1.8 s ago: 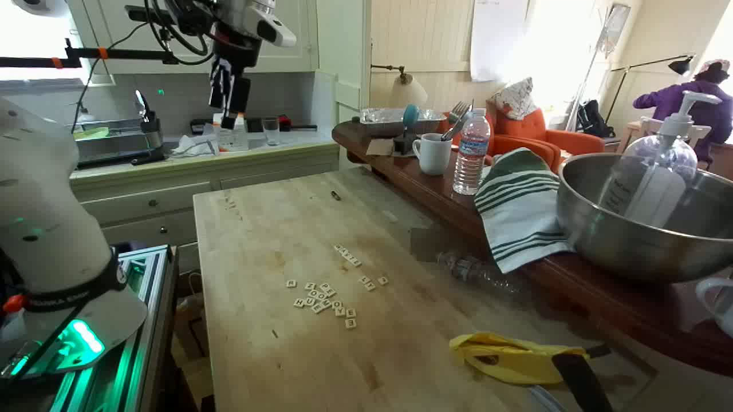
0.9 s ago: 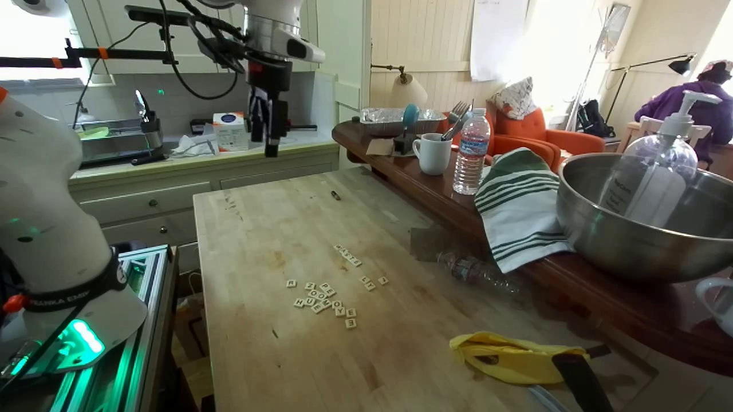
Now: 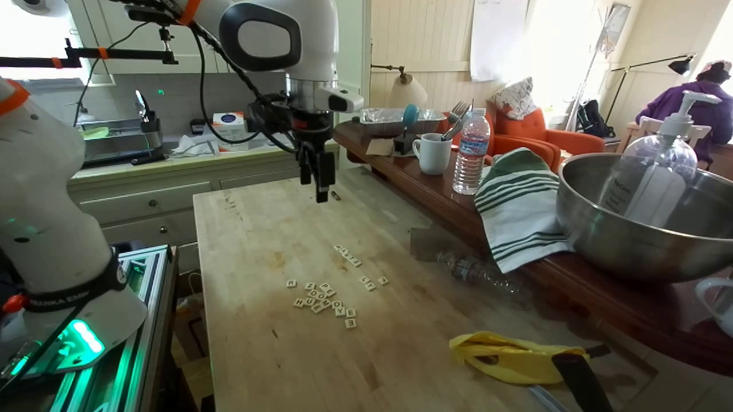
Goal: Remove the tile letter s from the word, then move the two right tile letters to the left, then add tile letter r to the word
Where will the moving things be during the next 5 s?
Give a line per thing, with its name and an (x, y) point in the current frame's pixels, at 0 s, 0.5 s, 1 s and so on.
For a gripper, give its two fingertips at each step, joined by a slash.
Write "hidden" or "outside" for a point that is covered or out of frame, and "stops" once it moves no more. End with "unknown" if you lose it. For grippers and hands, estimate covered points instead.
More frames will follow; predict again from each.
cream letter tile S: (347, 255) (347, 255) (347, 255) (347, 255) (347, 255) (347, 256) (346, 258) (345, 260) (340, 265) (335, 272) (329, 278)
gripper: (322, 202)/(306, 186) (330, 220)/(302, 207) (346, 244)/(318, 230) (341, 253)/(330, 245) (343, 251)/(343, 251) (345, 253)/(345, 253) (345, 257)/(345, 257) (345, 257)/(345, 257) (336, 265)/(336, 265) (328, 281)/(327, 281) (338, 264)/(338, 264)

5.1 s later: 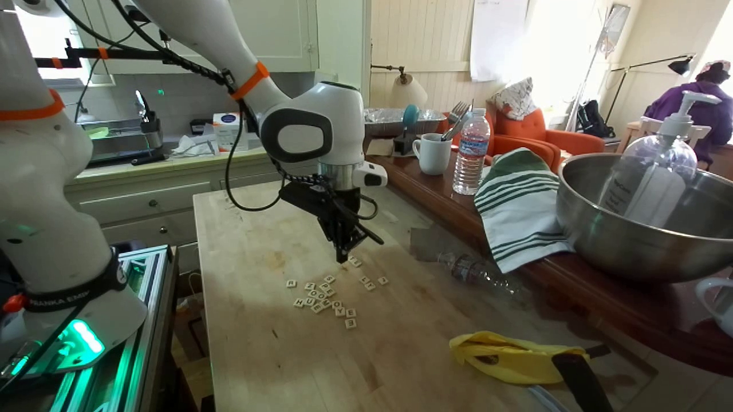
gripper: (342, 261)/(342, 261) (348, 264)/(348, 264) (353, 266)/(353, 266) (361, 261)/(361, 261) (360, 263)/(359, 263) (359, 261)/(359, 261) (358, 259)/(358, 259) (357, 258)/(357, 258) (356, 257)/(356, 257) (357, 255)/(357, 255) (360, 248)/(360, 248)

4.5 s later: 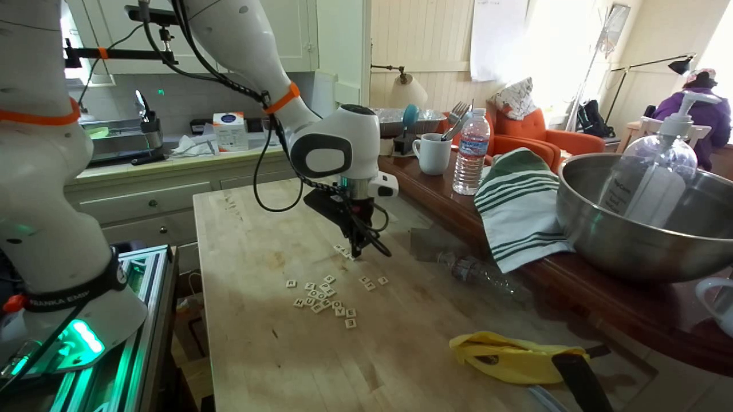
gripper: (357, 255)/(357, 255) (360, 248)/(360, 248) (353, 244)/(353, 243) (342, 250)/(342, 249) (318, 255)/(317, 255) (302, 266)/(301, 265) (303, 269)/(303, 268) (302, 268)/(302, 268) (301, 268)/(301, 268) stops

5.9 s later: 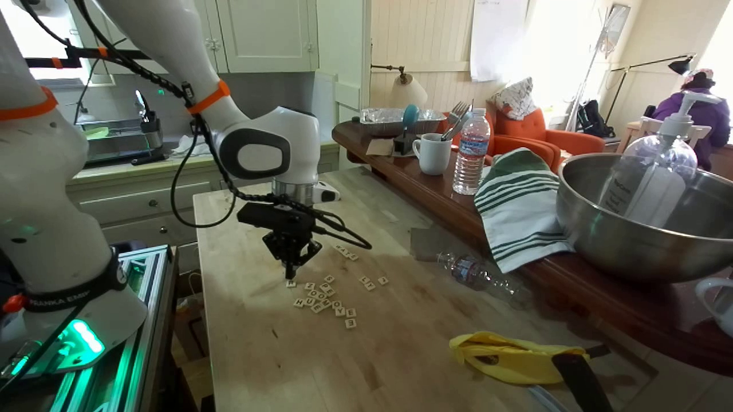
cream letter tile R: (291, 284) (296, 282) (309, 277) (315, 273) (318, 271) (318, 271) (319, 271) (323, 271) (331, 270) (338, 271) (344, 271)
gripper: (291, 277)/(291, 277) (296, 277)/(296, 277) (311, 271)/(311, 271) (317, 269)/(316, 269) (320, 264)/(319, 264) (321, 267)/(320, 266) (321, 269)/(321, 269) (323, 269)/(323, 269) (333, 268)/(333, 268) (340, 268)/(340, 268) (345, 269)/(345, 269)

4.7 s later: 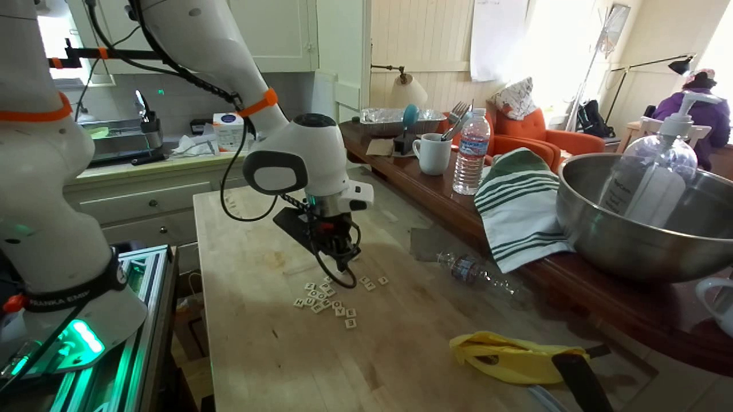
cream letter tile R: (341, 271) (346, 271) (350, 270) (354, 267) (357, 264) stops
gripper: (343, 269)/(343, 269) (347, 269)/(347, 269) (351, 268)/(351, 268) (355, 265)/(355, 265) (358, 262)/(357, 261) (359, 259)/(359, 259) (359, 259)/(359, 259) (359, 259)/(359, 259) (357, 259)/(357, 258) (356, 256)/(355, 255) (351, 253)/(349, 250)

